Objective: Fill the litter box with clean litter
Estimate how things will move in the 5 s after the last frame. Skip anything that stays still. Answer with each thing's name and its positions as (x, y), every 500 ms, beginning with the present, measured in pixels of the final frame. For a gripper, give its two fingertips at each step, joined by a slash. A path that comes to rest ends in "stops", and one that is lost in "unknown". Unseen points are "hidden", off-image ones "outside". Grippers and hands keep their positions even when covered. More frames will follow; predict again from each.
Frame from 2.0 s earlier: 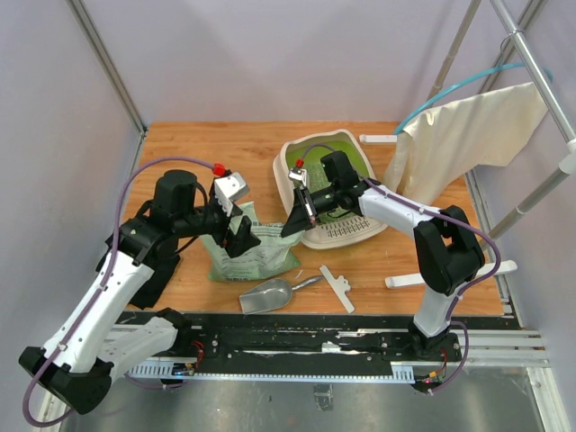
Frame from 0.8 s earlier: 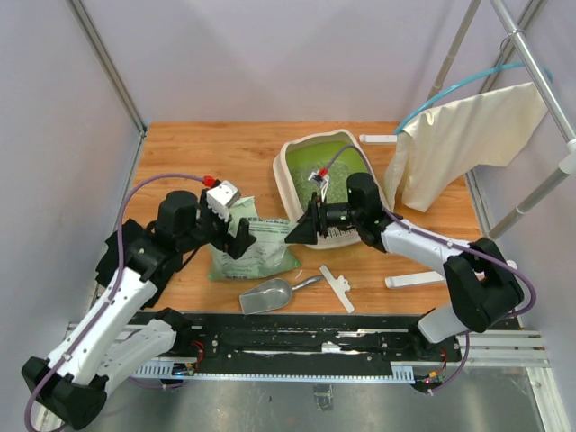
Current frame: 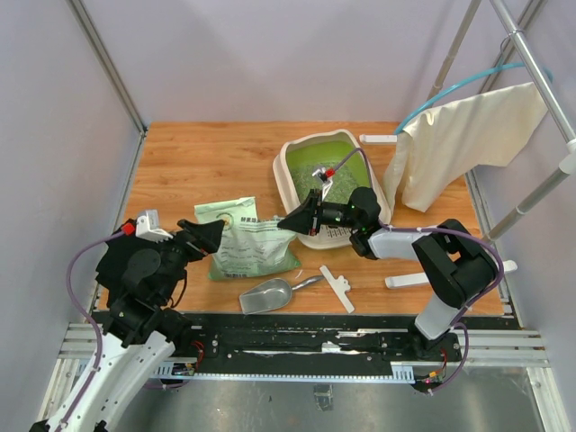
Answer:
robot's left gripper: (198, 227)/(220, 218) (207, 227)/(231, 222) (196, 227)/(222, 218) (200, 223)/(223, 216) (221, 228)/(234, 229) (222, 226)/(227, 226) (222, 227)/(222, 227) (219, 221)/(220, 221) (215, 216)/(224, 220) (214, 219)/(214, 219) (226, 223)/(226, 223)
robot's right gripper: (277, 224)/(277, 223) (277, 228)/(278, 227) (279, 234)/(280, 228) (282, 237)/(283, 235) (283, 238)/(283, 234) (283, 244)/(285, 234) (286, 250)/(286, 226) (282, 235)/(281, 234) (282, 229)/(282, 228) (291, 227)/(291, 227) (292, 242)/(294, 213)

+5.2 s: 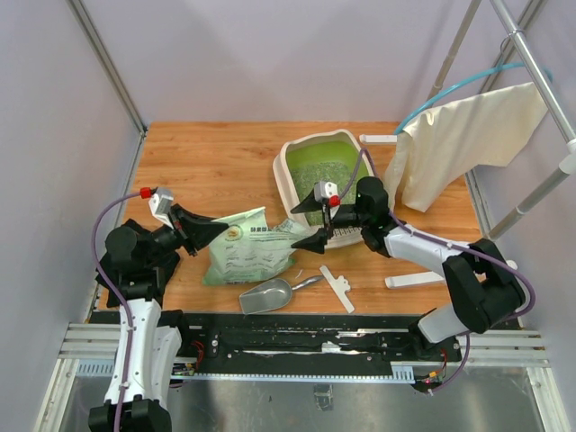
robot's left gripper: (227, 222)/(227, 222) (224, 216)/(224, 216) (222, 213)/(222, 214) (210, 204)/(214, 206) (208, 208)/(218, 212) (206, 193)/(224, 211) (227, 210)/(233, 218) (228, 214)/(228, 214) (228, 214)/(228, 214) (224, 212)/(225, 213) (209, 194)/(221, 202)
robot's right gripper: (291, 245)/(289, 213) (287, 251)/(282, 222) (288, 236)/(288, 235) (289, 239)/(289, 239) (286, 237)/(286, 236) (284, 232)/(284, 231) (285, 233)/(285, 232) (283, 245)/(283, 215) (266, 241)/(264, 216) (265, 234)/(265, 233) (261, 232)/(261, 232)

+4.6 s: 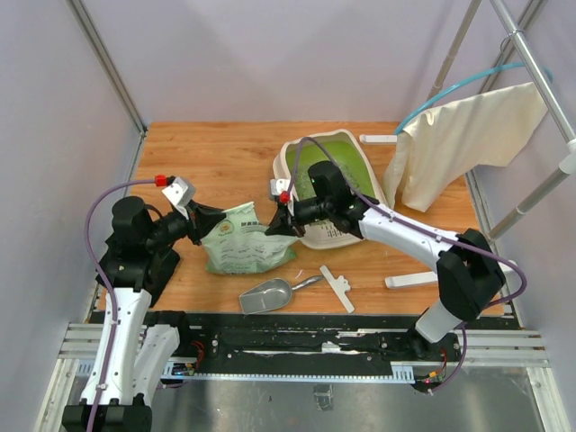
robot's left gripper: (223, 211)/(224, 212) (202, 188)/(224, 201) (201, 203)/(224, 205) (217, 213)/(233, 211) (226, 222)/(232, 221) (219, 223)/(219, 223) (216, 223)/(216, 223) (214, 222)/(214, 222) stops
robot's right gripper: (265, 234)/(265, 233) (259, 232)/(260, 231) (265, 230)/(266, 230) (267, 233)/(267, 233) (268, 232)/(269, 232) (270, 233)/(270, 234) (270, 233)/(272, 237) (276, 234)/(276, 234) (275, 230)/(279, 224) (235, 234)/(240, 224) (235, 231)/(235, 231)

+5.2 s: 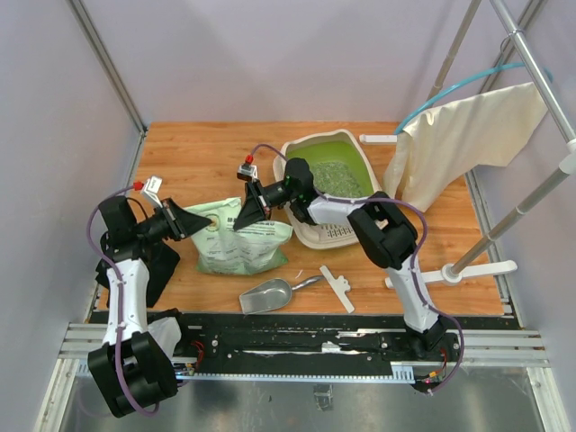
green litter bag: (237, 239) (241, 241) (239, 241) (239, 242) (239, 242) (239, 242) (239, 242) (242, 242) (252, 241) (256, 245) (259, 250)
robot's left gripper: (210, 219)/(210, 219) (206, 218)/(207, 217) (203, 218)/(204, 218) (203, 220)/(203, 220) (203, 220)/(203, 220) (203, 220)/(203, 220) (203, 221)/(203, 221) (191, 221)/(198, 218) (213, 190)/(236, 206) (249, 213)/(259, 244) (245, 225)/(252, 253)
robot's right gripper: (234, 229)/(234, 229) (240, 234)/(240, 235) (253, 226)/(258, 225) (279, 217)/(293, 189) (261, 247)/(264, 223) (262, 255)/(262, 227) (263, 254)/(263, 236) (269, 245)/(269, 243) (277, 244)/(278, 243) (282, 248)/(282, 247) (282, 248)/(282, 247)

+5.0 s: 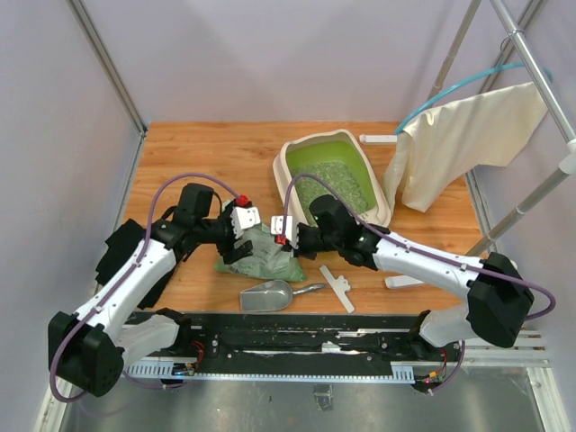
green litter bag: (259, 250) (256, 261) (250, 267) (247, 265) (245, 255) (244, 248) (245, 243) stops
white bag clip: (337, 288) (337, 288) (337, 288) (337, 288) (337, 288) (337, 288) (337, 288) (337, 288) (337, 288) (338, 279) (338, 264)
robot's left gripper: (244, 226)/(252, 253) (235, 247)/(235, 248) (226, 252)/(226, 252) (225, 250)/(225, 251) (220, 242)/(221, 242) (219, 229)/(228, 243) (221, 222)/(234, 240) (233, 209)/(251, 228) stops
robot's right gripper: (282, 248)/(282, 247) (286, 260)/(286, 243) (249, 257)/(253, 233) (276, 247)/(276, 246) (297, 242)/(298, 241) (305, 243)/(312, 227) (311, 252)/(320, 236) (331, 285)/(346, 276) (335, 290)/(352, 285) (336, 282)/(339, 281) (342, 276)/(343, 276)

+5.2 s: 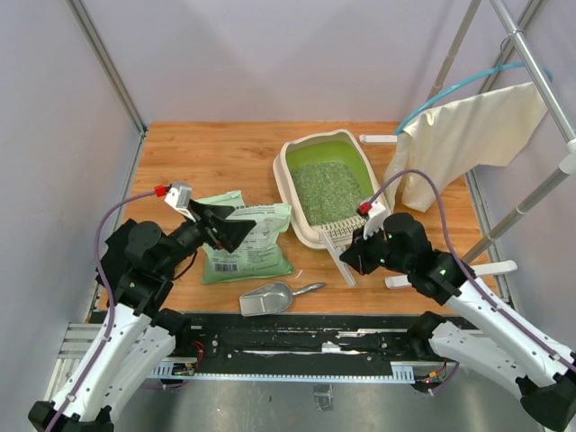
white bag clip: (338, 258) (307, 216) (289, 214) (289, 214) (286, 215) (284, 216) (283, 218) (283, 220) (287, 217) (292, 213) (297, 209)
robot's left gripper: (234, 208)/(254, 218) (266, 209)/(282, 202) (275, 203)/(284, 196) (276, 200)/(279, 197) (271, 200)/(274, 198) (270, 200)/(273, 198) (269, 202)/(272, 199) (268, 203)/(272, 201) (233, 210)/(260, 204) (218, 203)/(246, 220) (220, 205)/(239, 230)
robot's right gripper: (341, 256)/(342, 256) (304, 220)/(305, 219) (294, 219)/(294, 218) (291, 220)/(296, 214) (285, 217)/(305, 196) (286, 226)/(297, 213) (284, 225)/(293, 215) (282, 223)/(289, 216) (299, 209)/(301, 208) (311, 200)/(312, 199) (304, 207)/(305, 206)

